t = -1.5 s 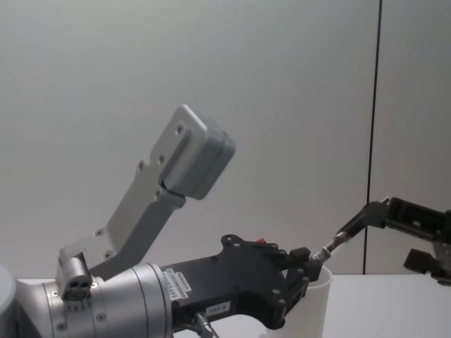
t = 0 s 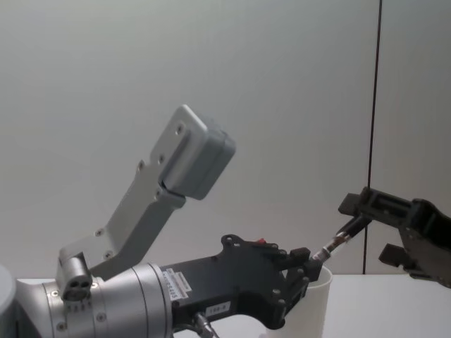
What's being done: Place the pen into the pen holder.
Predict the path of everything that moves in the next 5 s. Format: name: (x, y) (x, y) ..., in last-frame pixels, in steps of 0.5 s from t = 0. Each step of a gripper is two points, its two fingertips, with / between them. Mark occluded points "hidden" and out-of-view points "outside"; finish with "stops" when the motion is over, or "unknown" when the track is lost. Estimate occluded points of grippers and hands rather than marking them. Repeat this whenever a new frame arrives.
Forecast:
black pen: (333, 245) (333, 245) (333, 245) (333, 244) (333, 242) (336, 237) (338, 231) (340, 215) (334, 186) (320, 178) (312, 185)
left gripper: (308, 253)/(319, 265) (308, 253)/(319, 265) (308, 253)/(319, 265) (308, 252)/(319, 265) (309, 250)/(320, 263) (305, 251)/(323, 269) (298, 242)/(338, 281) (290, 236)/(345, 288) stops
right gripper: (341, 205)/(382, 254) (342, 203)/(376, 246) (342, 201)/(370, 239) (346, 201)/(365, 231) (353, 202)/(363, 219) (363, 197)/(366, 205) (365, 190)/(368, 198) (364, 170)/(367, 178) (354, 142)/(355, 148) (337, 134)/(338, 139) (324, 141)/(325, 145)

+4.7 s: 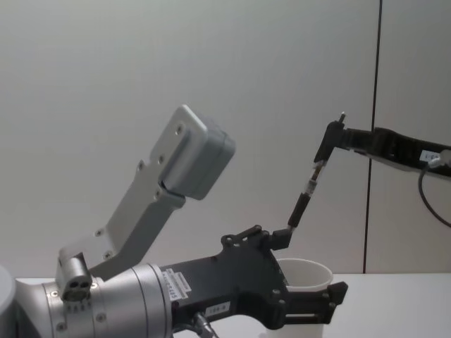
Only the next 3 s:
black pen: (314, 177) (311, 189) (308, 206) (305, 228) (309, 261) (315, 294) (315, 294)
right gripper: (329, 132)/(330, 137) (321, 146)/(321, 151) (315, 164)/(313, 167) (311, 187)/(309, 190) (307, 200)/(302, 202) (303, 205)/(296, 205) (302, 205)/(294, 205)

